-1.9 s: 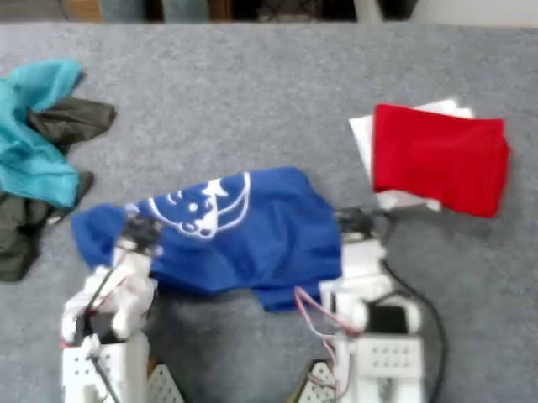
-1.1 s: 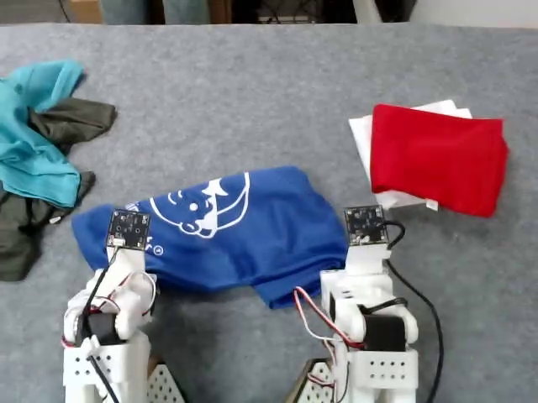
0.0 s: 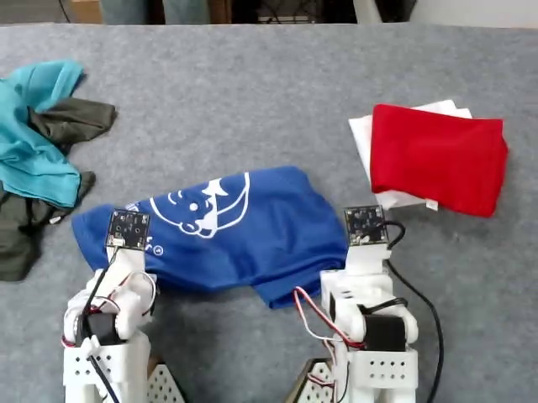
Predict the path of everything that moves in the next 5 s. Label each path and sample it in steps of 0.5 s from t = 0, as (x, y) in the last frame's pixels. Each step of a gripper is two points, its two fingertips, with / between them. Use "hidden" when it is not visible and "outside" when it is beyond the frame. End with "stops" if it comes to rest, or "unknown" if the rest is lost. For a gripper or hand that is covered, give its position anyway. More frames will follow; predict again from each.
blue printed T-shirt: (225, 235) (225, 235) (225, 235) (225, 235) (221, 225) (218, 227) (211, 234) (210, 236) (210, 237) (215, 234) (229, 225)
left gripper: (129, 273)/(134, 274) (129, 273)/(134, 274) (129, 273)/(134, 274) (125, 272)/(130, 273) (95, 243)/(100, 243) (92, 243)/(97, 243) (114, 271)/(119, 272) (119, 277)/(124, 279) (119, 278)/(124, 280) (113, 260)/(118, 262) (97, 215)/(104, 217)
right gripper: (343, 274)/(349, 274) (343, 274)/(349, 274) (343, 274)/(349, 274) (343, 274)/(349, 274) (343, 274)/(349, 274) (343, 274)/(349, 274) (343, 274)/(349, 274) (338, 275)/(344, 275) (331, 277)/(337, 276) (333, 257)/(339, 255) (348, 204)/(355, 202)

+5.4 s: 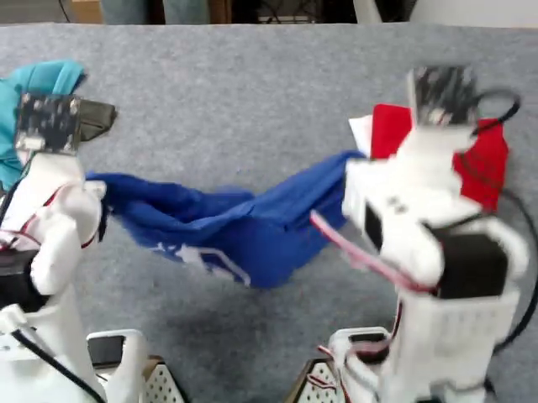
blue printed T-shirt: (240, 218) (240, 168) (273, 193) (275, 228) (287, 242) (287, 243) (277, 245) stops
left gripper: (85, 180)/(92, 181) (74, 148)/(82, 149) (94, 238)/(127, 247) (107, 246)/(150, 265) (156, 263)/(185, 281) (162, 268)/(175, 276) (156, 260)/(169, 267) (186, 261)/(200, 271) (207, 263)/(217, 271) (200, 264)/(208, 275) (213, 290)/(220, 308)
right gripper: (360, 161)/(367, 160) (363, 93)/(372, 92) (390, 76)/(403, 78) (354, 153)/(363, 152) (373, 190)/(380, 189) (394, 196)/(401, 197) (384, 203)/(391, 204) (375, 209)/(381, 209) stops

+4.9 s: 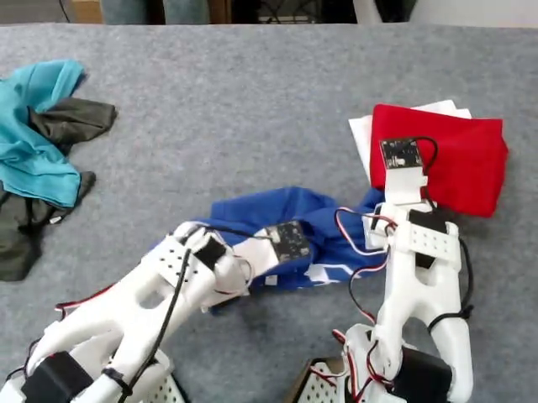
blue printed T-shirt: (273, 245) (273, 245) (273, 245) (273, 245) (273, 245) (273, 245) (273, 245) (274, 238) (277, 219) (281, 200) (297, 208)
left gripper: (214, 290)/(220, 307) (208, 290)/(217, 310) (213, 290)/(221, 302) (214, 295)/(221, 306) (211, 294)/(219, 306) (211, 293)/(218, 304) (212, 296)/(218, 304) (197, 276)/(202, 280) (160, 223)/(166, 226) (123, 170)/(130, 173) (24, 173)/(30, 172)
right gripper: (375, 209)/(381, 209) (375, 209)/(381, 209) (375, 209)/(381, 209) (375, 209)/(381, 209) (375, 209)/(381, 209) (375, 209)/(381, 209) (375, 209)/(381, 209) (388, 194)/(395, 195) (419, 158)/(429, 159) (451, 121)/(463, 123) (532, 134)/(536, 136)

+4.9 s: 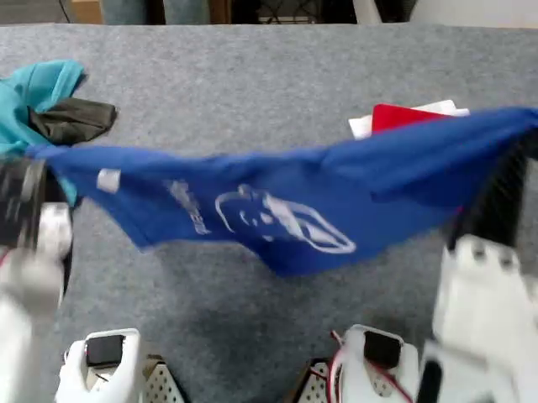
blue printed T-shirt: (294, 193) (307, 269) (240, 198) (235, 202) (231, 208) (228, 218) (224, 224) (235, 193) (294, 252) (269, 225) (254, 256)
left gripper: (29, 153)/(38, 152) (0, 254)/(0, 250) (65, 131)/(71, 130) (84, 168)/(91, 168) (102, 208)/(108, 209) (111, 259)/(116, 261) (84, 226)/(89, 227) (0, 180)/(6, 179) (0, 254)/(0, 250) (64, 189)/(71, 190) (113, 210)/(119, 212)
right gripper: (530, 129)/(536, 130) (536, 155)/(536, 157) (353, 38)/(363, 36) (337, 100)/(344, 98) (327, 168)/(333, 165) (344, 258)/(350, 255) (343, 251)/(350, 246) (437, 100)/(453, 99) (536, 115)/(536, 116) (452, 73)/(468, 72) (347, 144)/(355, 140)

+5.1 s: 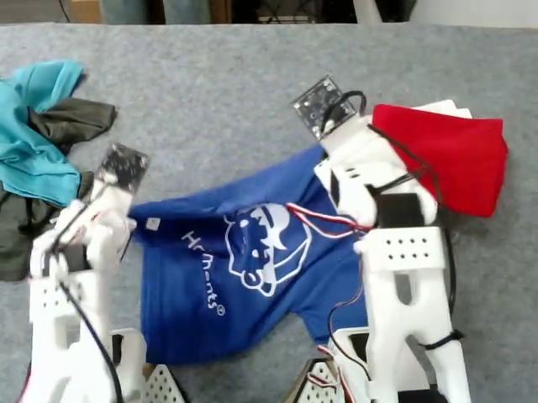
blue printed T-shirt: (250, 262) (247, 246) (244, 228) (266, 231) (287, 237) (273, 220) (214, 175) (214, 175) (219, 203) (221, 214) (218, 217)
left gripper: (123, 214)/(129, 217) (109, 164)/(116, 166) (67, 154)/(72, 155) (0, 244)/(0, 241) (0, 275)/(0, 271) (0, 217)/(0, 213) (26, 85)/(34, 84) (77, 108)/(83, 109) (90, 194)/(96, 196) (92, 245)/(97, 248) (88, 261)/(94, 264)
right gripper: (326, 158)/(333, 154) (333, 123)/(340, 119) (399, 85)/(411, 82) (500, 113)/(514, 112) (531, 93)/(534, 94) (496, 30)/(514, 28) (306, 10)/(315, 7) (300, 32)/(307, 29) (315, 146)/(321, 143) (333, 229)/(339, 225) (335, 265)/(341, 261)

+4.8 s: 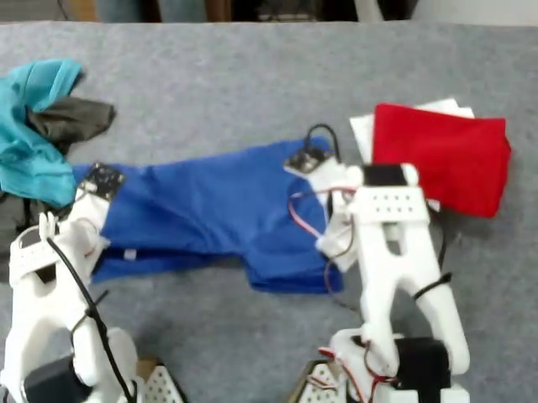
left gripper: (92, 258)/(97, 260) (83, 265)/(89, 269) (72, 269)/(97, 288) (25, 248)/(52, 256) (58, 199)/(84, 199) (66, 200)/(87, 194) (65, 196)/(88, 190) (81, 234)/(103, 229) (71, 222)/(93, 216) (67, 211)/(89, 203) (74, 217)/(94, 207)
right gripper: (336, 263)/(342, 259) (334, 268)/(340, 264) (331, 274)/(343, 265) (329, 218)/(345, 207) (308, 154)/(324, 146) (302, 158)/(316, 151) (306, 148)/(317, 142) (310, 144)/(323, 137) (317, 139)/(331, 131) (312, 170)/(325, 158) (318, 260)/(325, 244)

